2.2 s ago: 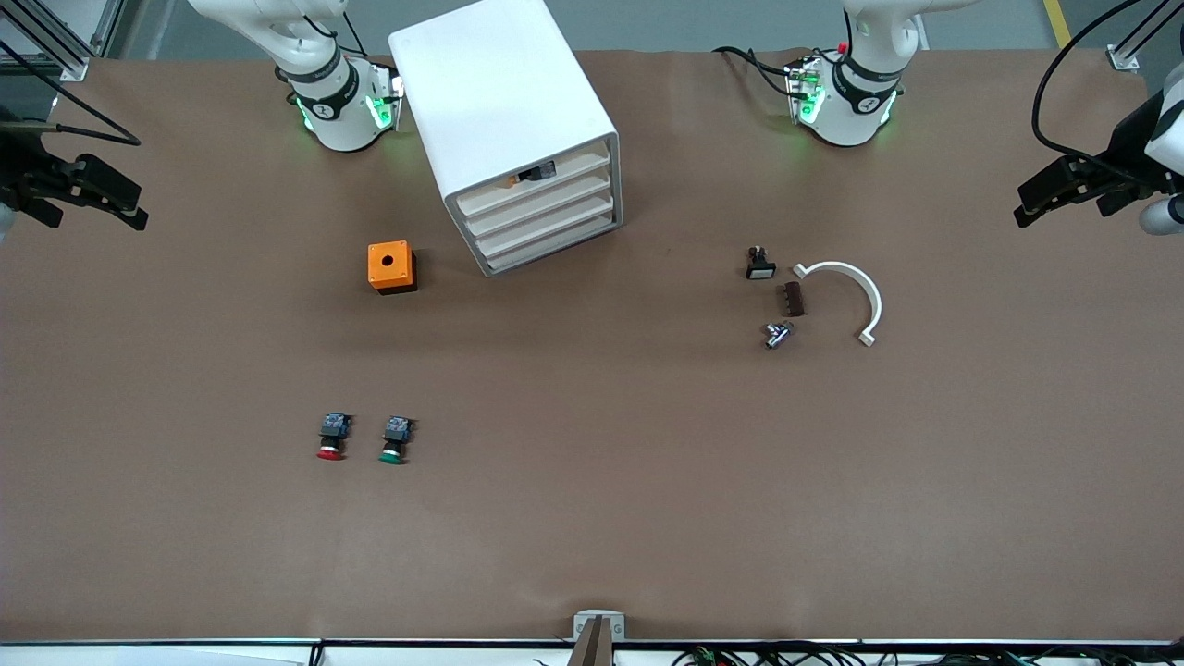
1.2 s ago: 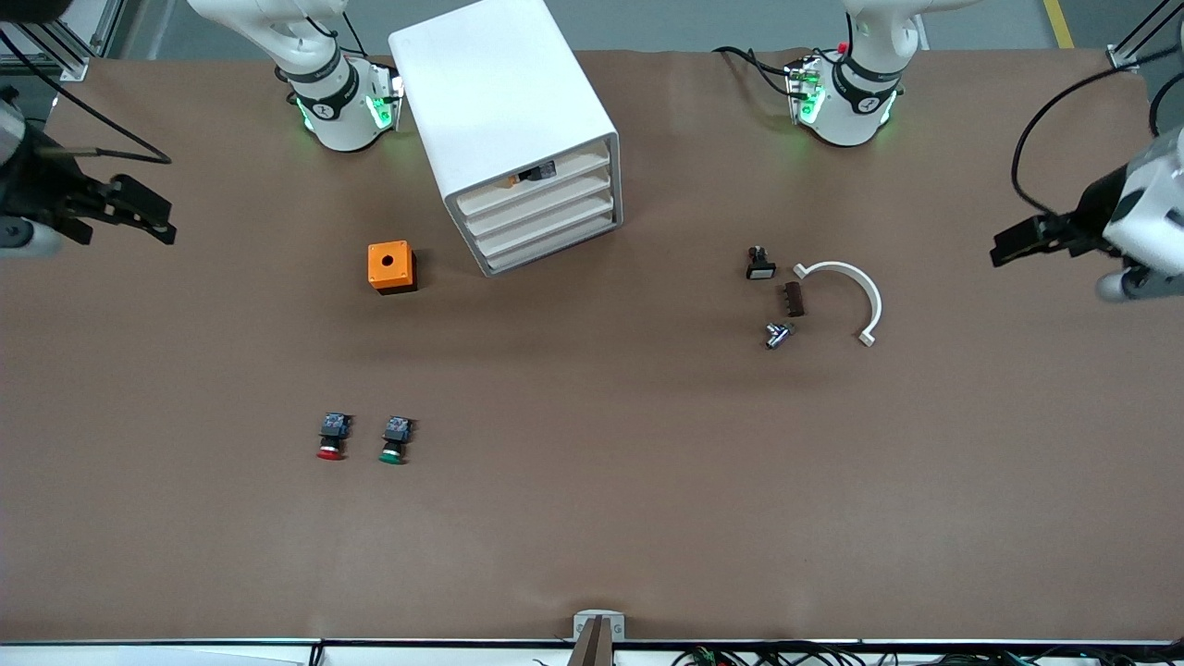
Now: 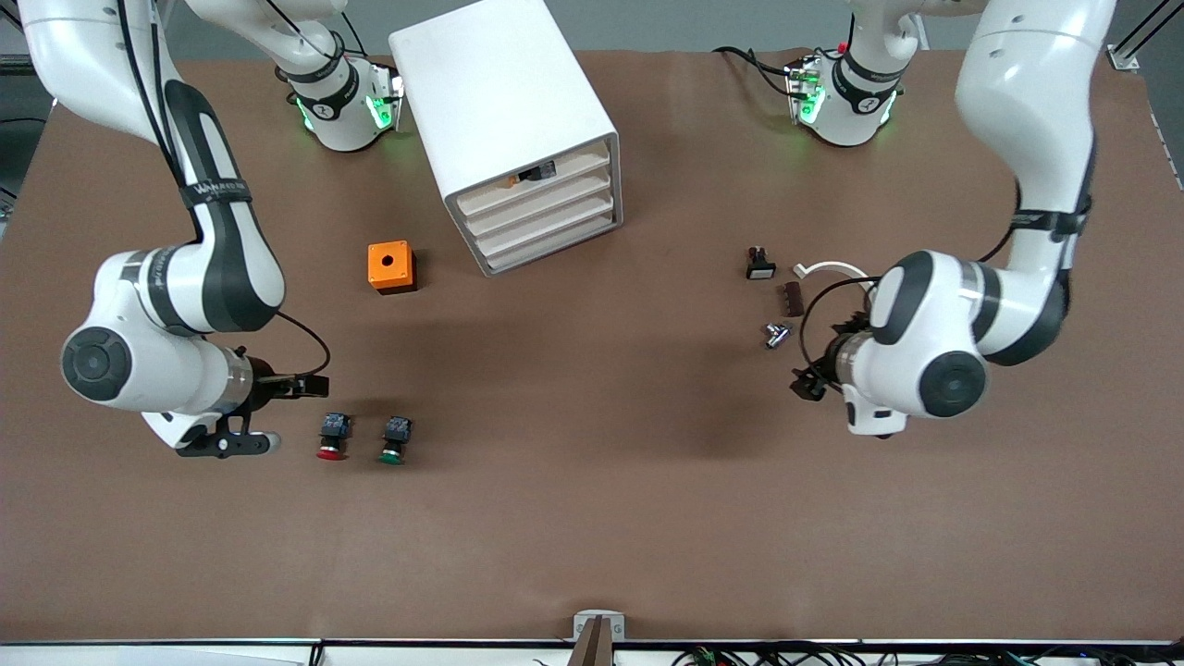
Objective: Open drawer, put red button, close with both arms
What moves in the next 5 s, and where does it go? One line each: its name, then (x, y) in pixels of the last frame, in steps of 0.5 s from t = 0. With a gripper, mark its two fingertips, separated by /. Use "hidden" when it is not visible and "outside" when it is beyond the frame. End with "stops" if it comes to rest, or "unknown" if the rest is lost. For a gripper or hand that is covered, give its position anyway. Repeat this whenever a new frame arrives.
red push button: (333, 437) (333, 437) (333, 437) (333, 437) (328, 442) (320, 439) (330, 417) (349, 383) (397, 337) (475, 306) (535, 293)
white drawer: (518, 165) (518, 165) (518, 165) (518, 165) (518, 165) (518, 165) (518, 165) (529, 185) (552, 230) (561, 248) (561, 248)
robot's left gripper: (798, 371)/(834, 330) (721, 349)/(727, 298) (676, 311)/(679, 267) (639, 269)/(639, 236) (607, 248)/(603, 221) (578, 216)/(574, 193) (568, 199)/(565, 186) (570, 207)/(569, 202) (616, 282)/(616, 278) (623, 304)/(619, 287) (664, 341)/(654, 308)
robot's right gripper: (269, 393)/(323, 391) (295, 419)/(345, 417) (302, 424)/(349, 422) (315, 422)/(348, 422) (321, 429)/(341, 430) (313, 425)/(335, 427) (324, 402)/(347, 408) (351, 359)/(373, 371) (398, 310)/(417, 328) (486, 279)/(502, 301) (551, 270)/(563, 291)

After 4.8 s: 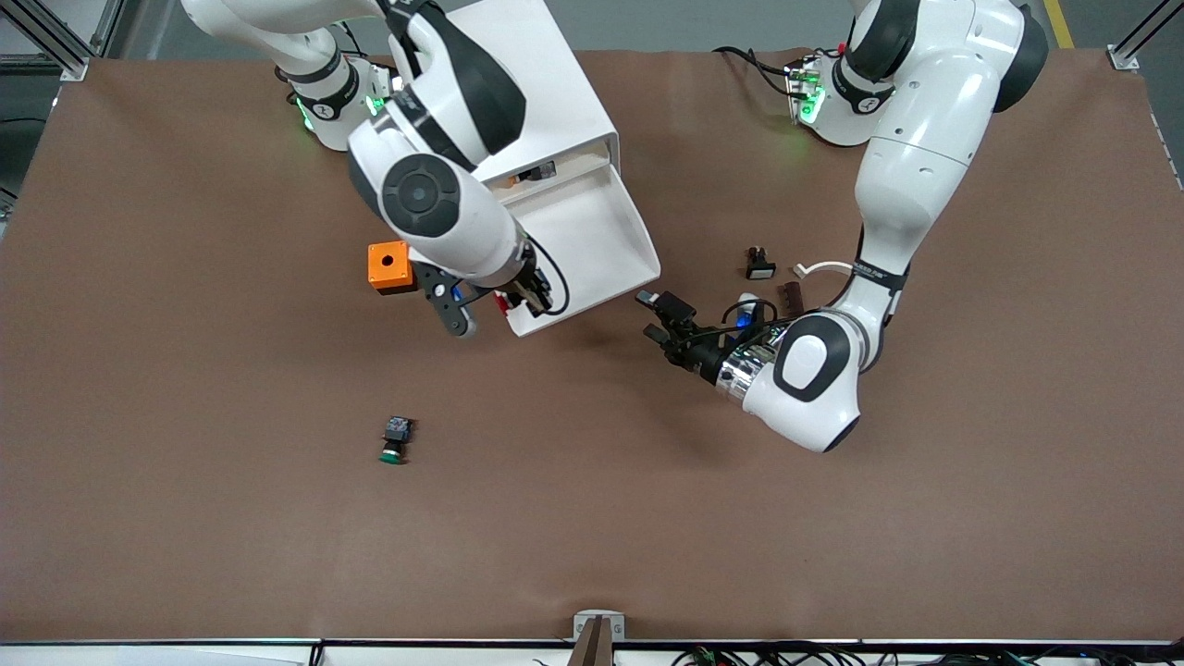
red push button: (520, 296) (564, 289) stops
robot's left gripper: (645, 325)/(637, 295) (712, 371)/(700, 335) (786, 385)/(769, 339) (828, 391)/(820, 333) (866, 388)/(879, 325) (960, 361)/(990, 299) (1081, 315)/(1128, 263) (1142, 255)/outside (1091, 216)/(1161, 193) (1020, 256)/(1088, 237) (868, 357)/(924, 337)
robot's right gripper: (529, 272)/(543, 294) (572, 271)/(583, 291) (575, 270)/(586, 295) (554, 270)/(575, 318) (426, 286)/(464, 331) (310, 307)/(357, 341) (181, 322)/(235, 340) (109, 297)/(173, 301) (116, 293)/(182, 296) stops

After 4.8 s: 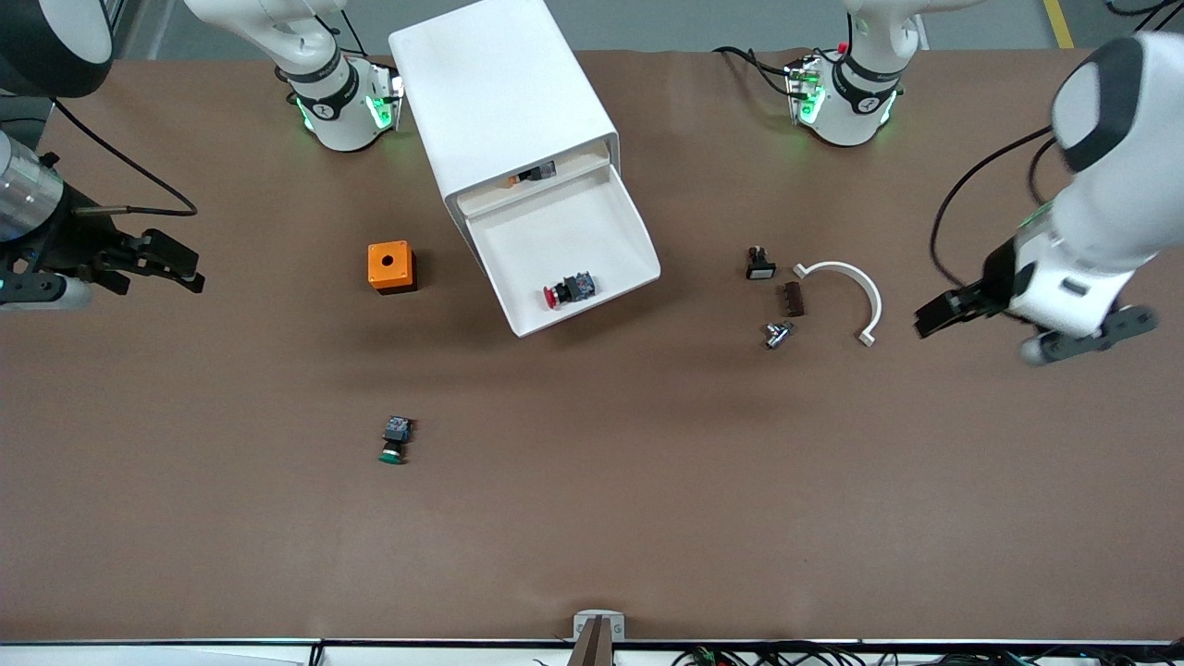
red push button: (570, 290) (570, 290) (570, 290) (570, 290) (548, 263) (534, 224) (530, 207) stops
white drawer: (561, 248) (561, 248) (561, 248) (561, 248) (542, 222) (526, 183) (519, 168) stops
robot's left gripper: (923, 330)/(983, 310) (769, 365)/(822, 343) (681, 348)/(727, 322) (627, 316)/(673, 292) (591, 280)/(637, 261) (564, 243)/(610, 226) (556, 221)/(602, 206) (558, 223)/(604, 207) (676, 334)/(722, 301) (880, 367)/(919, 318) (1037, 305)/(1096, 265)
robot's right gripper: (130, 288)/(199, 286) (93, 287)/(164, 287) (98, 282)/(170, 282) (97, 282)/(169, 282) (82, 284)/(157, 285) (87, 282)/(161, 286) (82, 282)/(156, 286) stops

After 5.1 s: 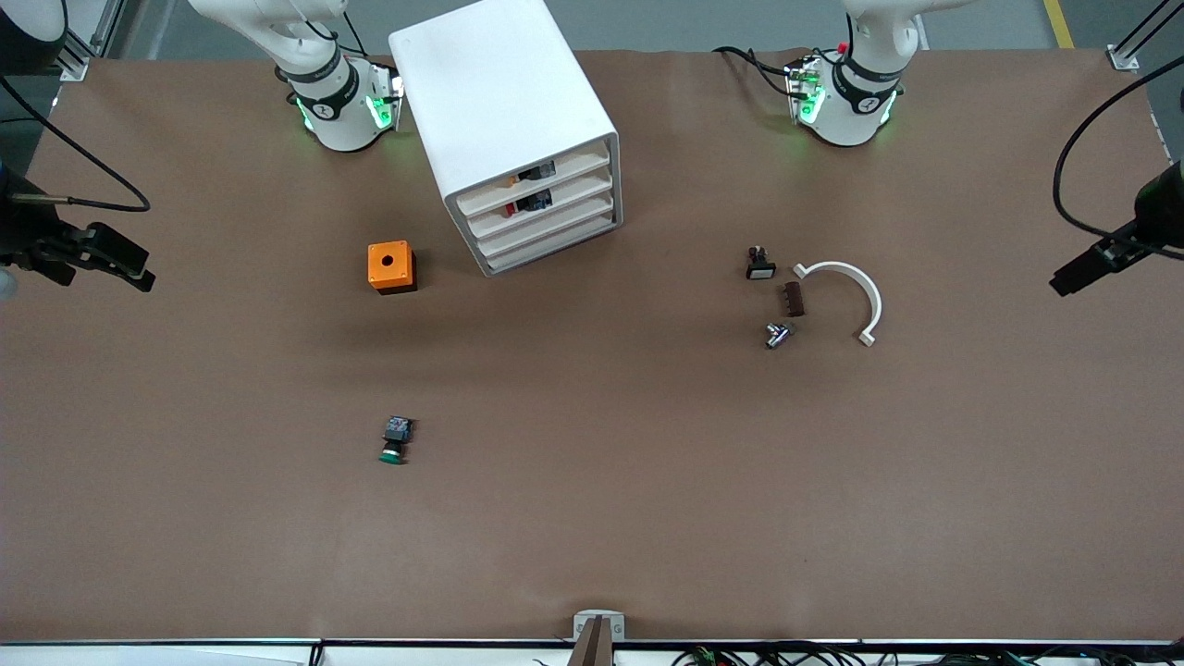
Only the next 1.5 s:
robot's left gripper: (1055, 291)/(1119, 253) (1072, 225)/(1152, 208) (1011, 207)/(1090, 196) (988, 210)/(1064, 199)

